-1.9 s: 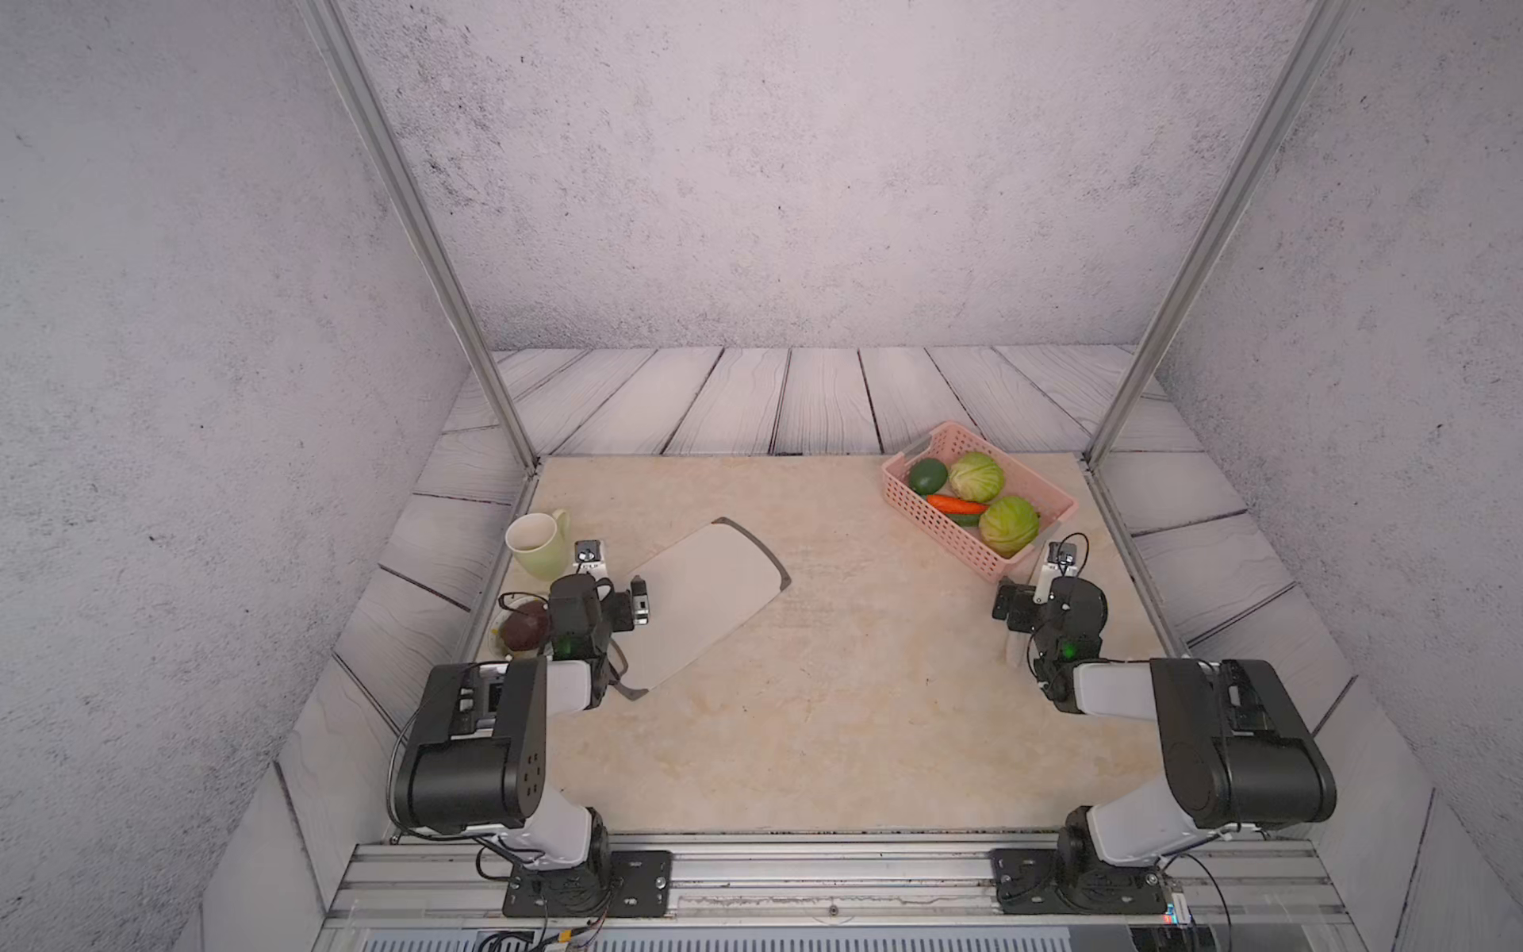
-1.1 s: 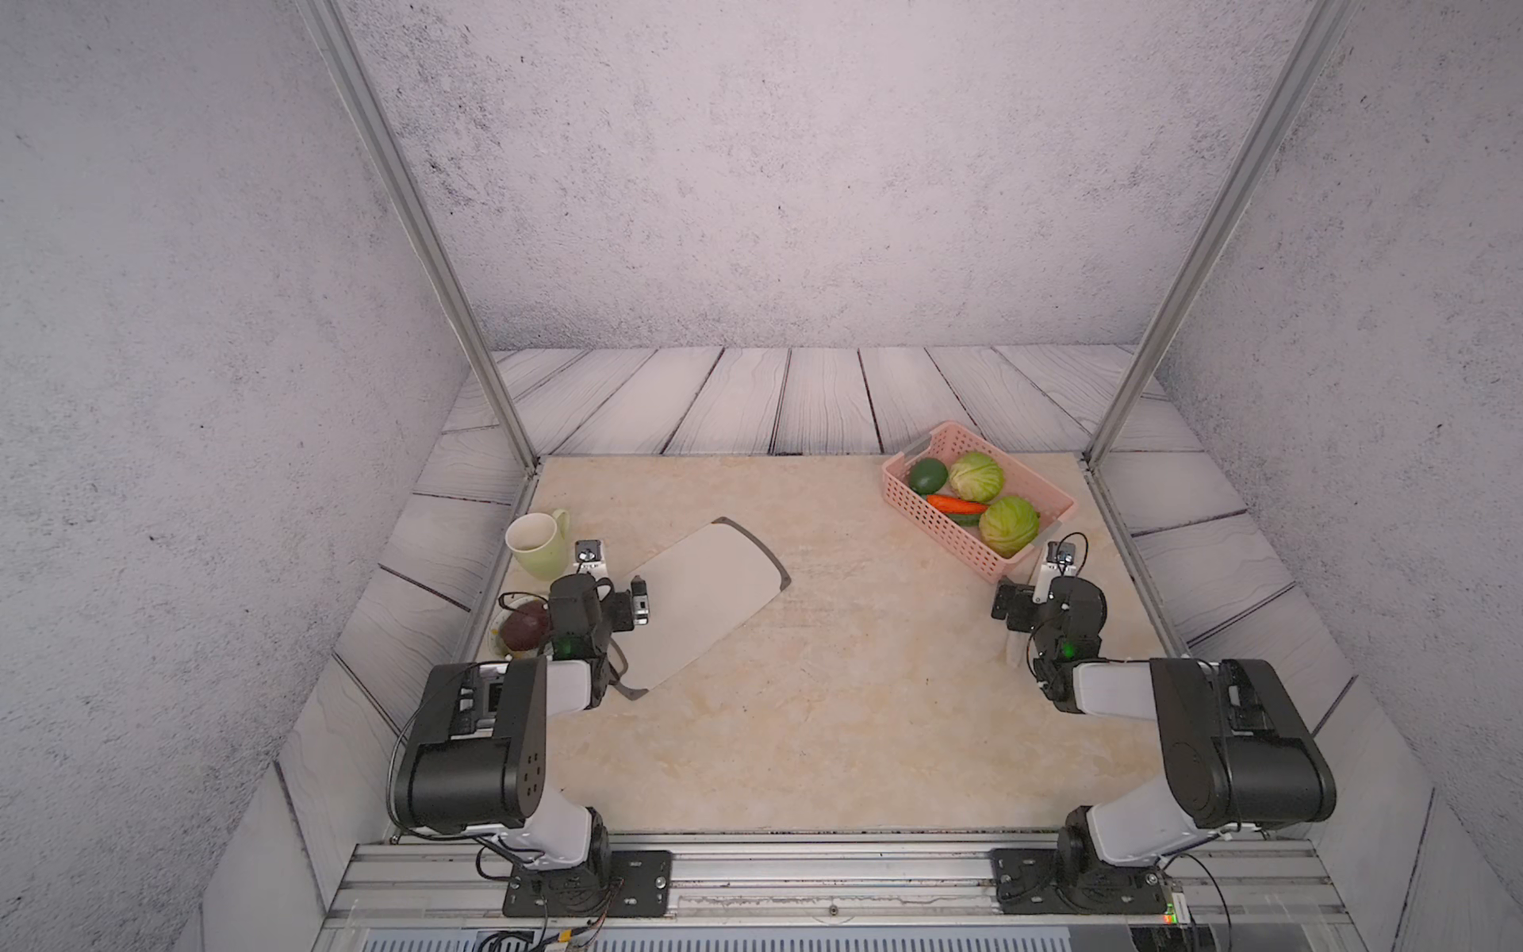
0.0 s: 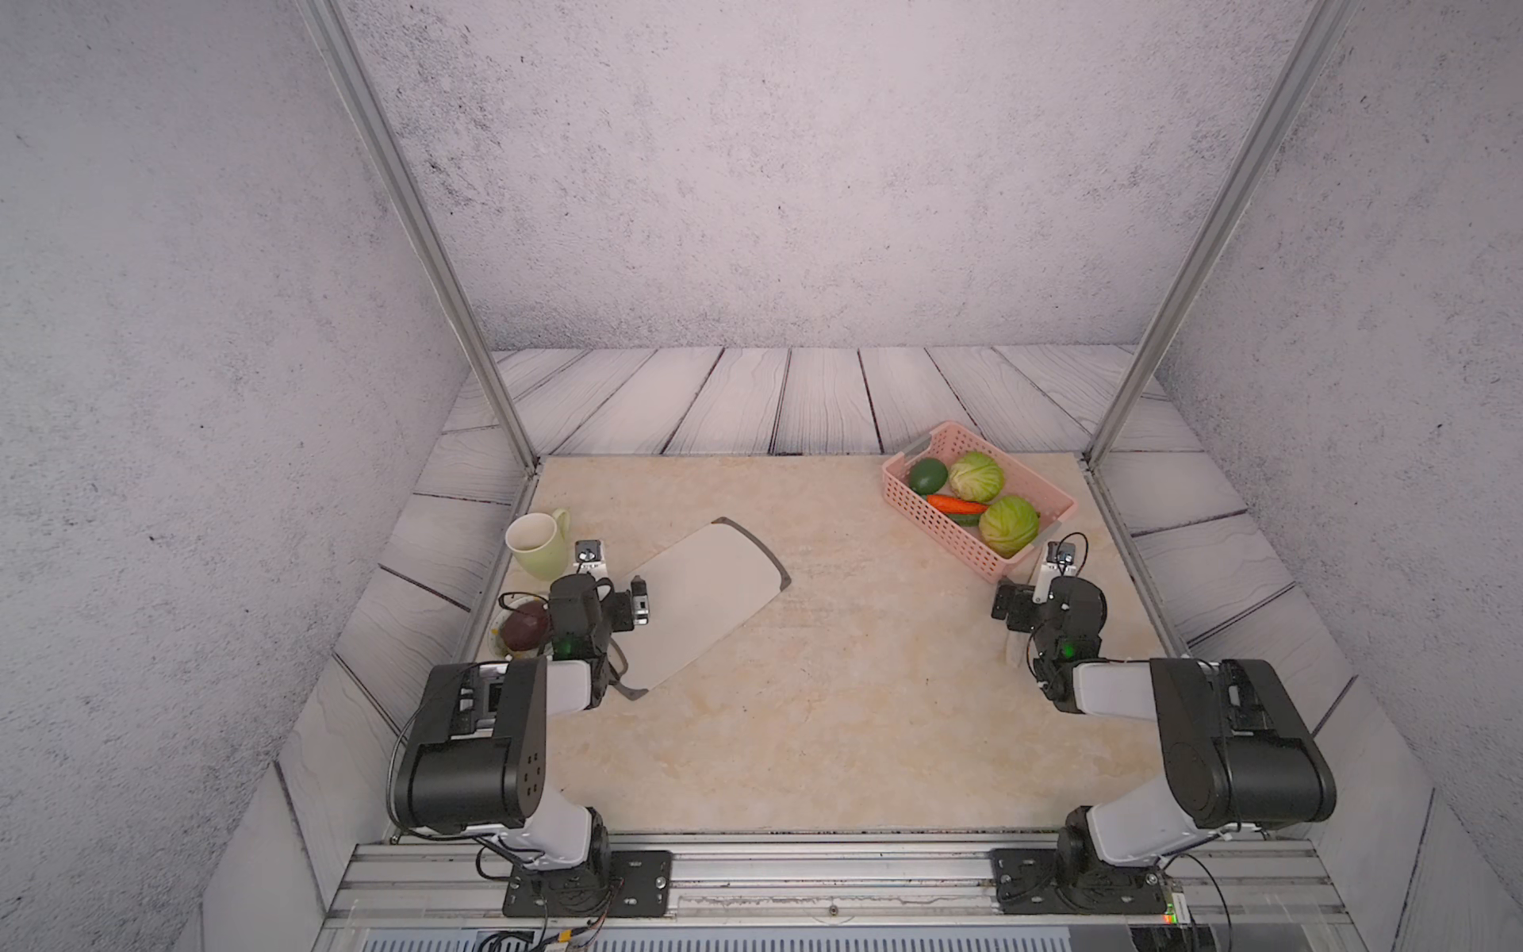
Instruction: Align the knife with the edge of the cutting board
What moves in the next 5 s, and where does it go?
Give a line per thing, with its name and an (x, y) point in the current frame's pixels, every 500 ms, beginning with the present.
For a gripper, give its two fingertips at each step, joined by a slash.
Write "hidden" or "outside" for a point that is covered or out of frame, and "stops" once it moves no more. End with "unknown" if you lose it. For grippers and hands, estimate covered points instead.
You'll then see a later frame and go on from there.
robot's left gripper: (579, 583)/(637, 579) (579, 583)/(637, 579) (575, 584)/(634, 578) (510, 544)/(570, 506) (563, 607)/(620, 569) (595, 655)/(647, 615) (604, 662)/(644, 632) (585, 671)/(615, 647) (582, 671)/(608, 652) (588, 666)/(609, 651) (597, 661)/(611, 652)
robot's right gripper: (1004, 579)/(1064, 587) (1004, 579)/(1064, 588) (1005, 579)/(1065, 588) (1030, 520)/(1092, 541) (960, 562)/(1012, 581) (903, 595)/(954, 603) (850, 572)/(899, 575) (812, 582)/(861, 581) (777, 565)/(825, 560) (765, 561)/(812, 556) (758, 566)/(804, 560)

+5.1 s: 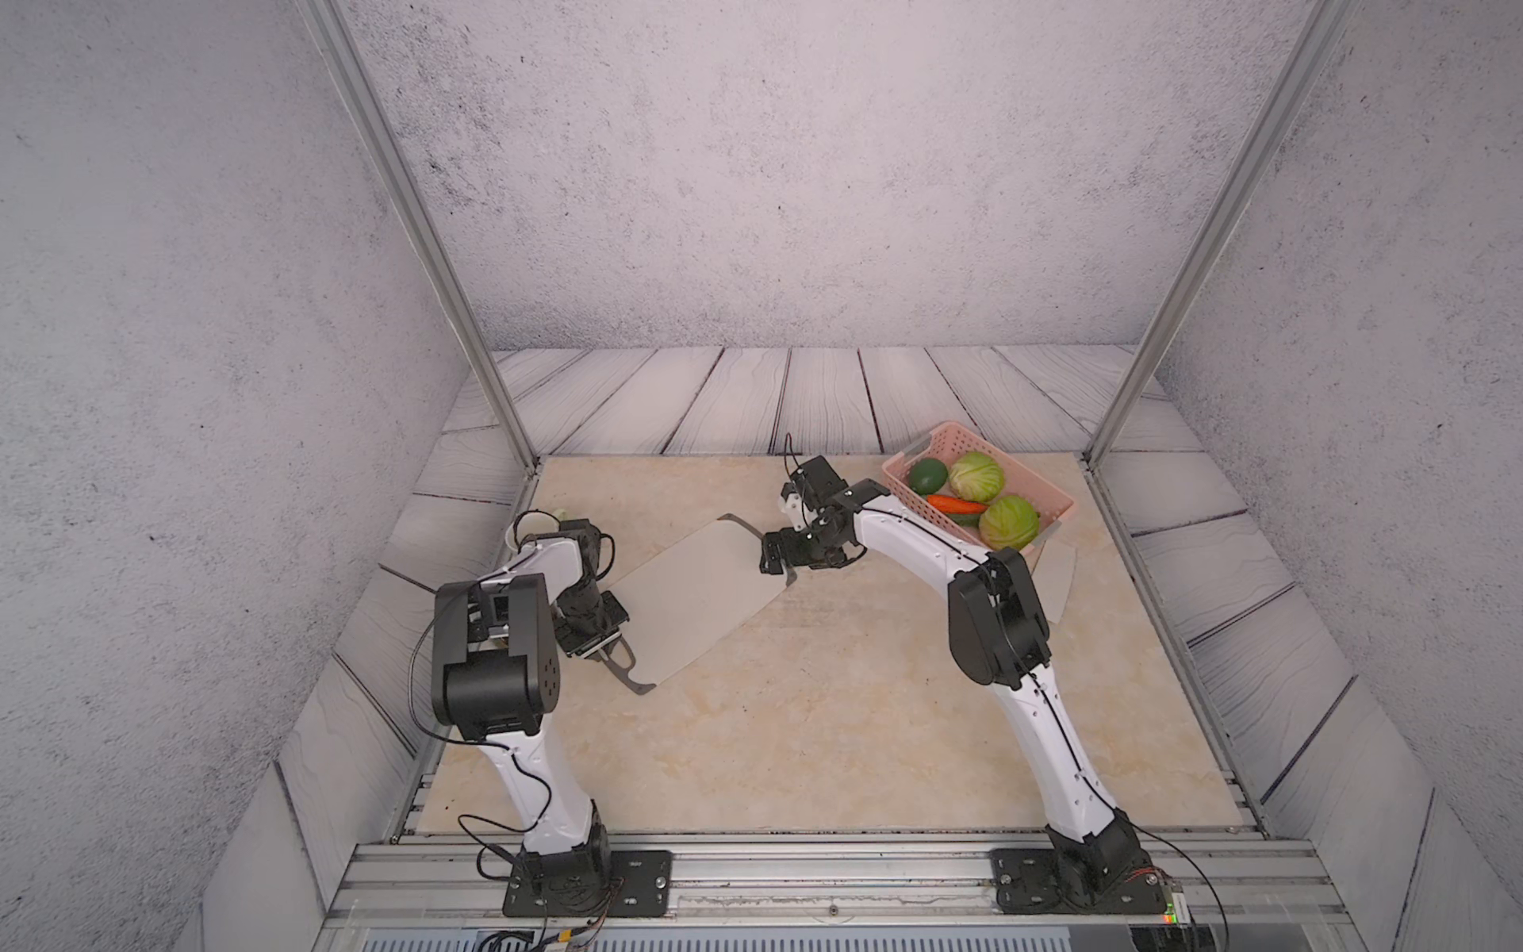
white cutting board with gray ends: (688, 600) (692, 601) (704, 606) (728, 614) (752, 622) (769, 629) (785, 637) (798, 643) stops
robot's left gripper: (600, 660)/(611, 653) (602, 660)/(611, 654) (611, 660)/(620, 656) (625, 660)/(635, 656) (644, 652)/(653, 649) (664, 644)/(673, 642) (682, 647)/(691, 646) (687, 645)/(703, 643) (657, 615)/(716, 603) (642, 620)/(700, 599) (646, 668)/(700, 638)
robot's right gripper: (758, 569)/(804, 564) (758, 569)/(804, 563) (751, 561)/(797, 556) (767, 580)/(814, 574) (800, 610)/(850, 604) (821, 623)/(873, 622) (841, 633)/(894, 638) (852, 643)/(906, 654) stops

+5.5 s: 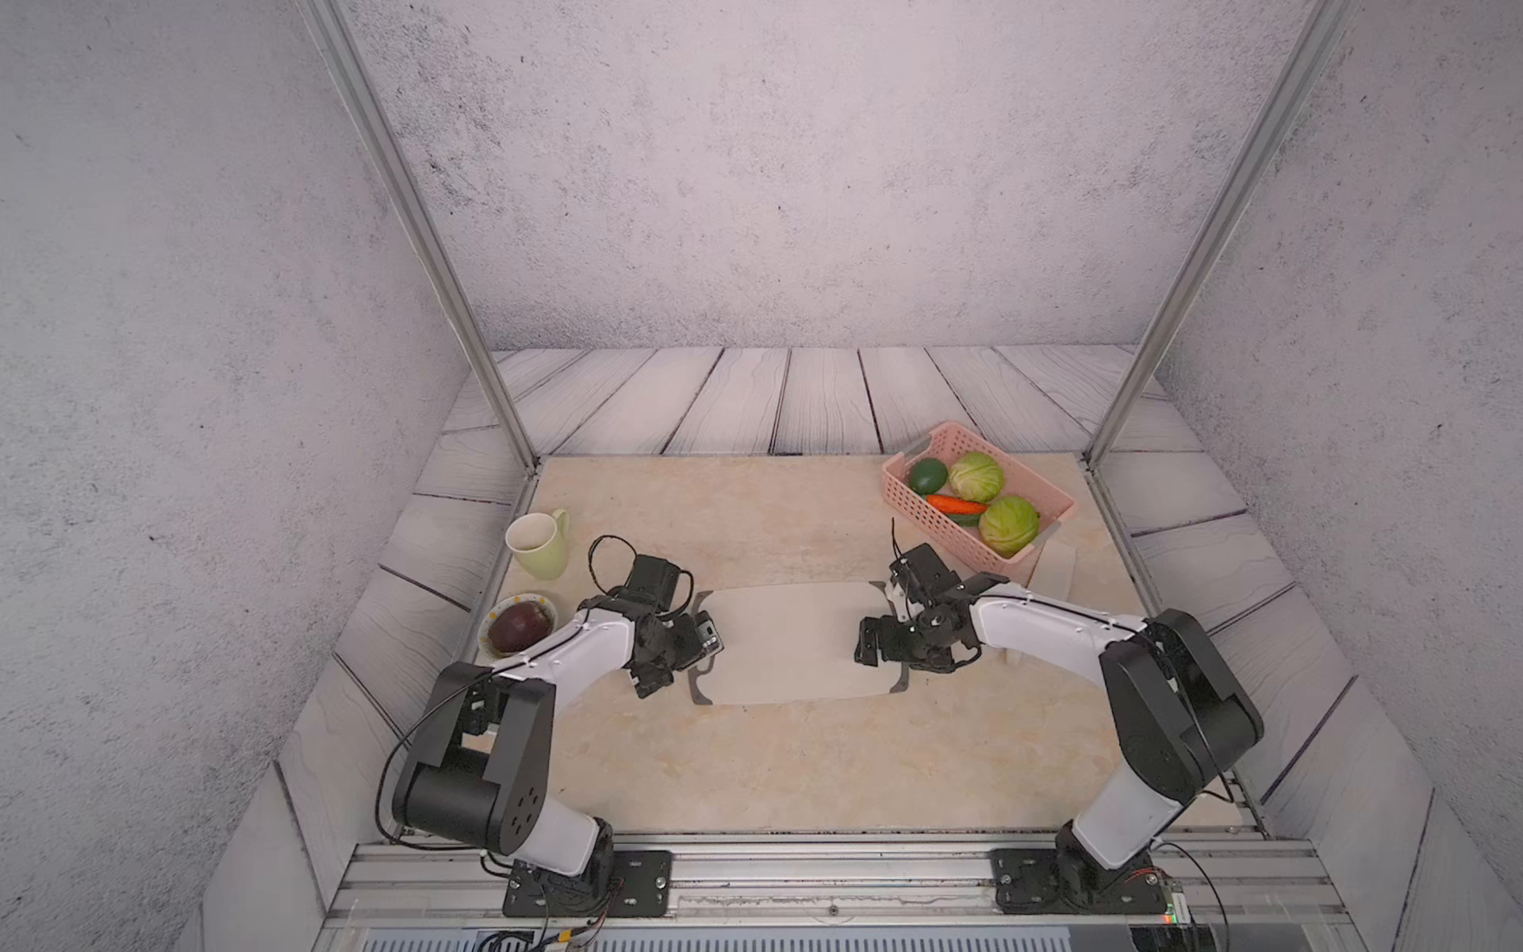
robot's left gripper: (668, 679)/(719, 647) (690, 667)/(741, 640) (694, 662)/(746, 637) (699, 658)/(751, 634) (699, 658)/(752, 634) (701, 655)/(754, 633) (701, 655)/(754, 634) (703, 654)/(756, 633) (703, 654)/(757, 633) (704, 653)/(757, 631) (695, 641)/(750, 621)

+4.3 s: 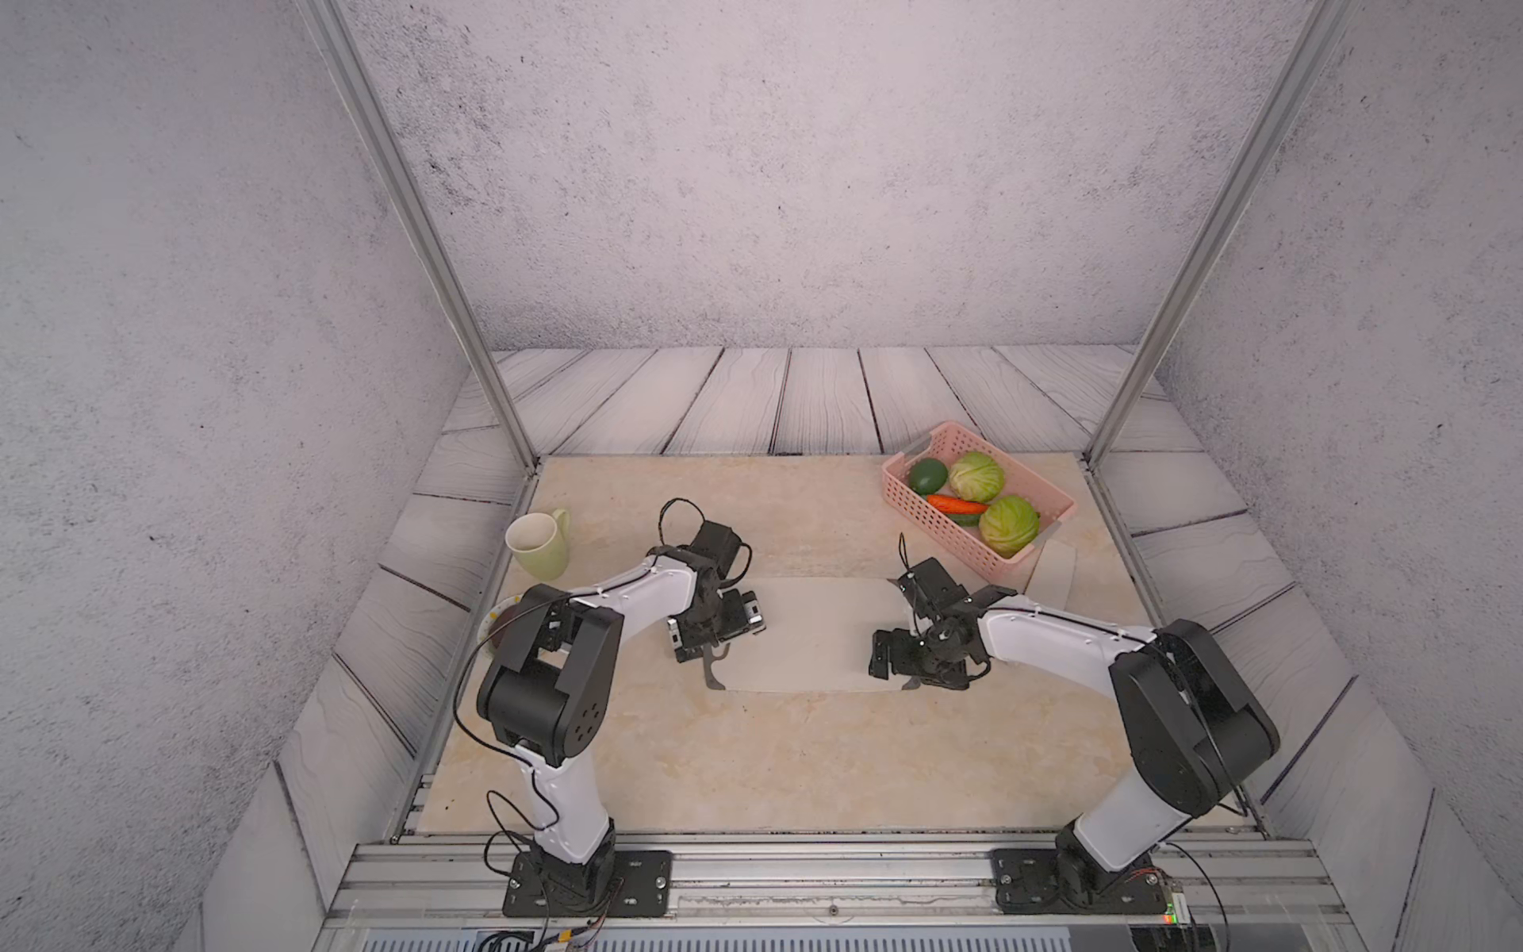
robot's left gripper: (704, 652)/(757, 631) (698, 652)/(753, 632) (689, 616)/(745, 595) (659, 544)/(724, 536) (654, 558)/(718, 553) (657, 567)/(721, 565) (656, 572)/(721, 571) stops
robot's right gripper: (871, 670)/(927, 680) (874, 669)/(930, 678) (891, 659)/(949, 668) (962, 628)/(1023, 649) (998, 630)/(1059, 660) (1005, 624)/(1061, 657) (997, 623)/(1049, 657) (991, 632)/(1040, 665) (997, 621)/(1040, 648) (1018, 641)/(1044, 657) (1029, 634)/(1055, 650)

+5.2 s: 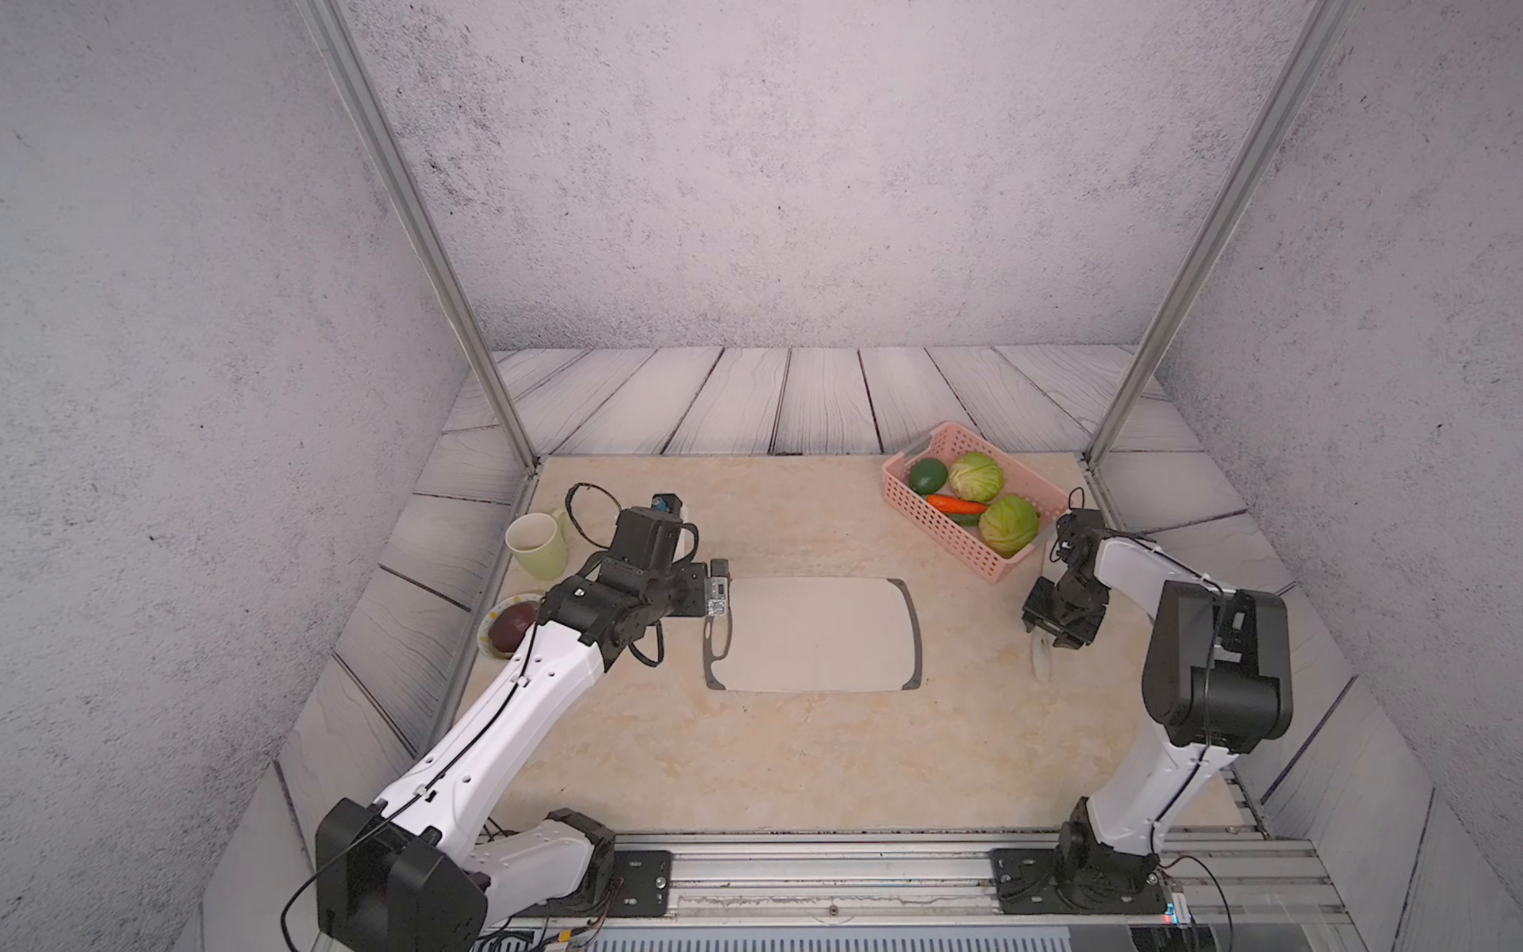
white knife: (1049, 612) (1047, 612) (1047, 612) (1049, 626) (1045, 654) (1030, 678) (1008, 688) (994, 690) (993, 690) (987, 689) (968, 681)
robot's right gripper: (1030, 630)/(1056, 644) (1030, 634)/(1052, 646) (1031, 629)/(1052, 640) (1039, 637)/(1051, 644) (1037, 666)/(1048, 674) (1014, 695)/(1026, 702) (991, 705)/(1003, 711) (982, 708)/(994, 713) (977, 708)/(996, 714) (978, 709)/(991, 712) (962, 708)/(974, 712)

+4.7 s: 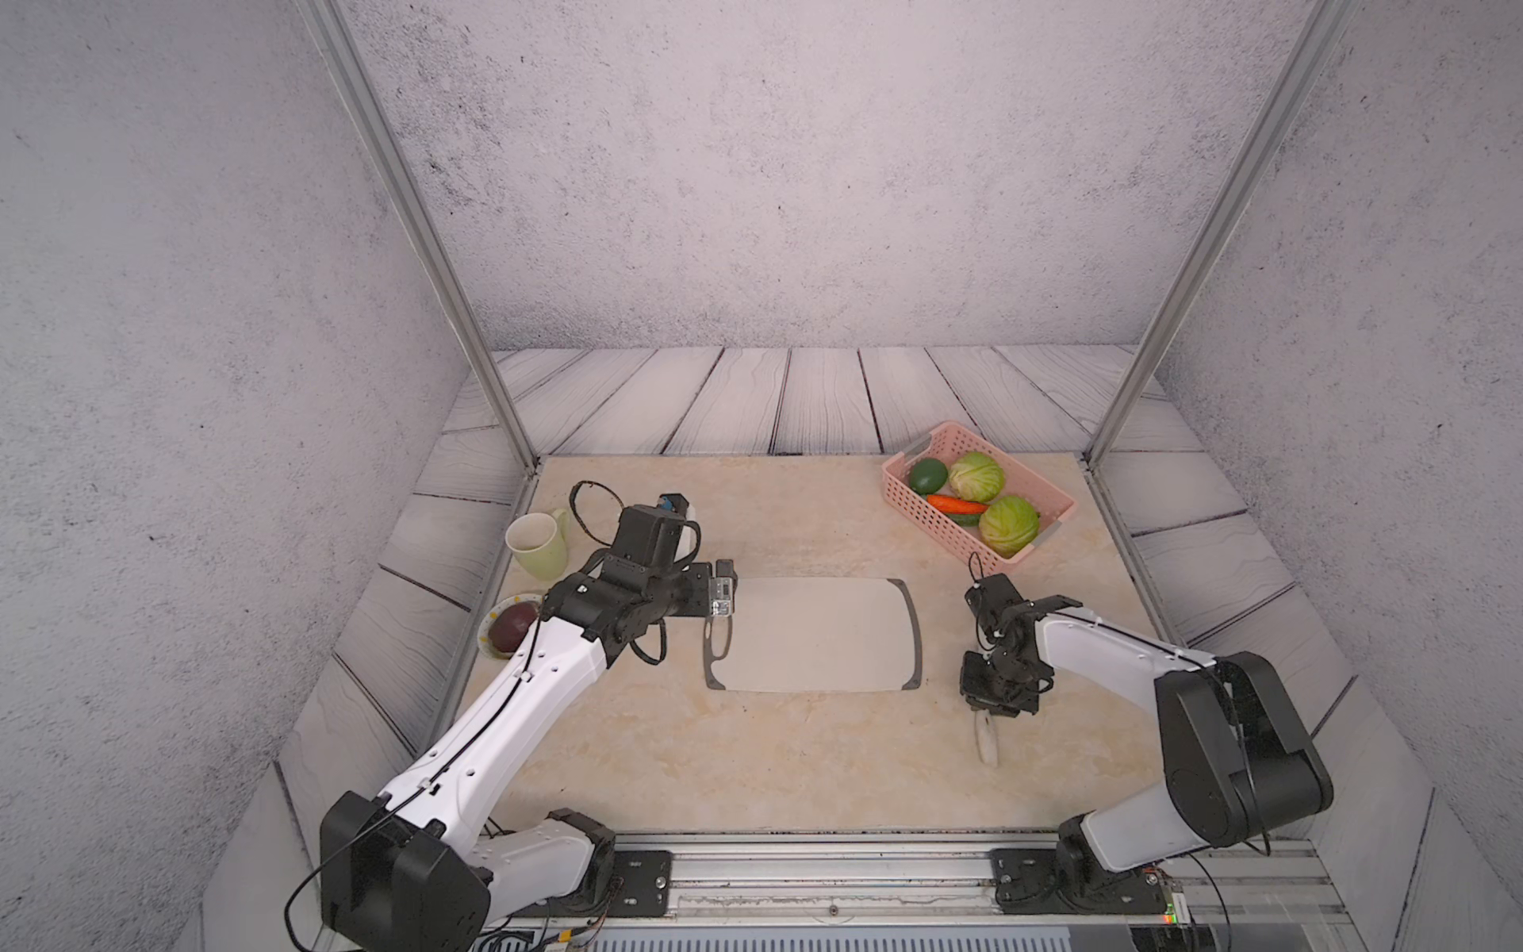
white knife: (983, 688) (958, 677) (933, 666) (916, 665) (900, 665) (889, 666) stops
robot's right gripper: (973, 708)/(985, 711) (952, 707)/(965, 711) (922, 680)/(934, 683) (890, 674)/(901, 676) (880, 680)/(892, 682) (881, 683)/(893, 685) (879, 685)/(891, 687) (873, 683)/(895, 687) (873, 687)/(898, 691) (879, 699)/(900, 701) (881, 701)/(897, 703)

